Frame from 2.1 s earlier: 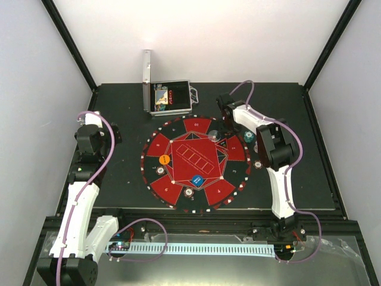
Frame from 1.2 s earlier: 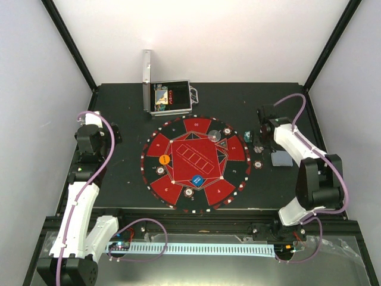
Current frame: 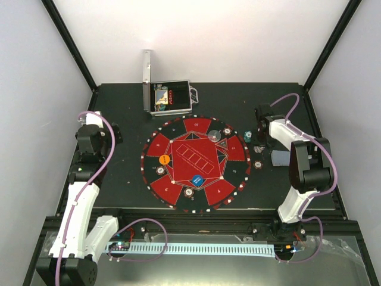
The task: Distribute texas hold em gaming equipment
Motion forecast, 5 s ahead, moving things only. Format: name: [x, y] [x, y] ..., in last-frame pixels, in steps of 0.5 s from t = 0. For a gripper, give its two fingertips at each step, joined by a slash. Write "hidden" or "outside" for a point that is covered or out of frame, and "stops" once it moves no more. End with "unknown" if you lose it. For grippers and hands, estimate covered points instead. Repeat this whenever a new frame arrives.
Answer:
purple and white poker chips: [260, 145] [261, 143] [264, 140] [221, 173] [203, 195] [200, 197] stops
right gripper: [254, 144]/[266, 145] [255, 143]/[266, 144] [258, 140]/[269, 140] [218, 177]/[225, 170] [201, 199]/[206, 190] [198, 202]/[203, 191] [199, 201]/[204, 190] [243, 156]/[255, 155] [254, 144]/[268, 145] stops

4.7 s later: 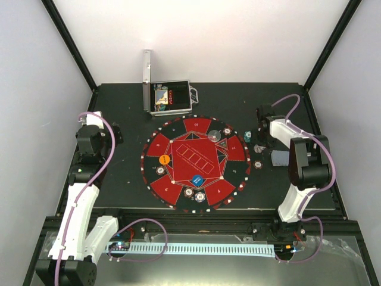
purple and white poker chips: [260, 147] [260, 146] [259, 144] [239, 144] [183, 153] [158, 159] [154, 160] stops
right gripper: [254, 144]/[267, 145] [254, 145]/[266, 146] [254, 143]/[265, 144] [234, 145]/[245, 143] [179, 156]/[187, 150] [155, 163]/[162, 155] [151, 164]/[157, 156] [149, 165]/[156, 157] [147, 166]/[154, 157] [165, 155]/[174, 146] [222, 147]/[233, 144]

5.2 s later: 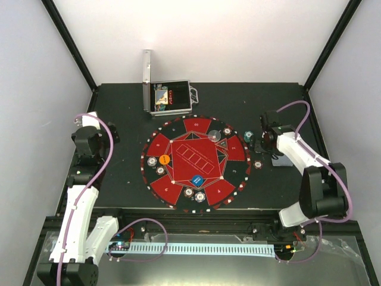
purple and white poker chips: [259, 148] [259, 148] [259, 148] [259, 148] [259, 148] [248, 146] [234, 136] [224, 127] stops
right gripper: [258, 149]/[271, 150] [254, 146]/[268, 148] [252, 147]/[266, 148] [253, 147]/[264, 148] [253, 147]/[264, 148] [242, 146]/[254, 146] [228, 136]/[240, 136] [218, 127]/[230, 127] [216, 125]/[227, 125] [215, 124]/[228, 124] [217, 117]/[234, 119]

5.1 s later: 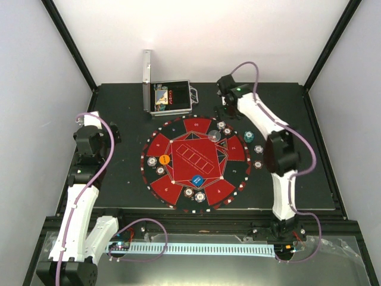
green poker chips: [249, 136] [249, 136] [249, 136] [249, 135] [250, 133] [252, 130] [210, 166] [186, 201] [182, 205] stops
right gripper: [218, 115]/[237, 117] [240, 129]/[258, 130] [239, 134]/[256, 135] [244, 135]/[255, 136] [245, 132]/[256, 133] [246, 129]/[258, 130] [206, 170]/[214, 163] [184, 206]/[188, 196] [181, 211]/[184, 200] [178, 211]/[182, 199] [177, 211]/[182, 199]

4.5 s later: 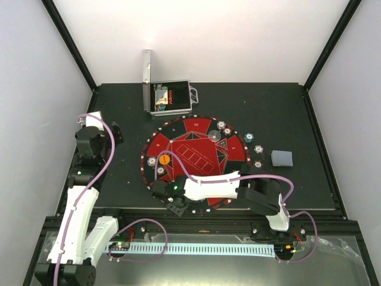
right gripper: [177, 211]/[182, 199] [177, 211]/[182, 199] [177, 210]/[182, 198] [177, 210]/[182, 198] [178, 209]/[183, 196] [197, 186]/[205, 177] [228, 144]/[243, 142] [246, 134]/[263, 135] [244, 134]/[259, 135] [243, 137]/[255, 137] [243, 137]/[255, 138]

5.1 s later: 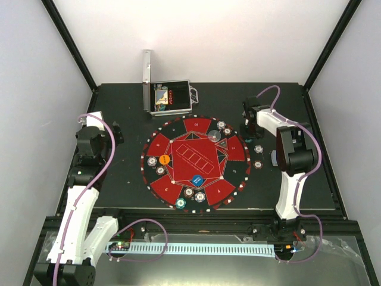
green poker chips: [249, 138] [249, 138] [249, 138] [249, 138] [249, 138] [249, 137] [249, 135] [236, 136] [174, 157] [151, 170] [149, 175]
right gripper: [243, 137]/[255, 138] [244, 134]/[256, 135] [245, 131]/[257, 132] [243, 134]/[257, 135] [243, 137]/[256, 137] [244, 137]/[255, 137] [243, 135]/[255, 136] [231, 137]/[242, 136] [170, 161]/[178, 154] [149, 175]/[155, 166] [146, 179]/[152, 170]

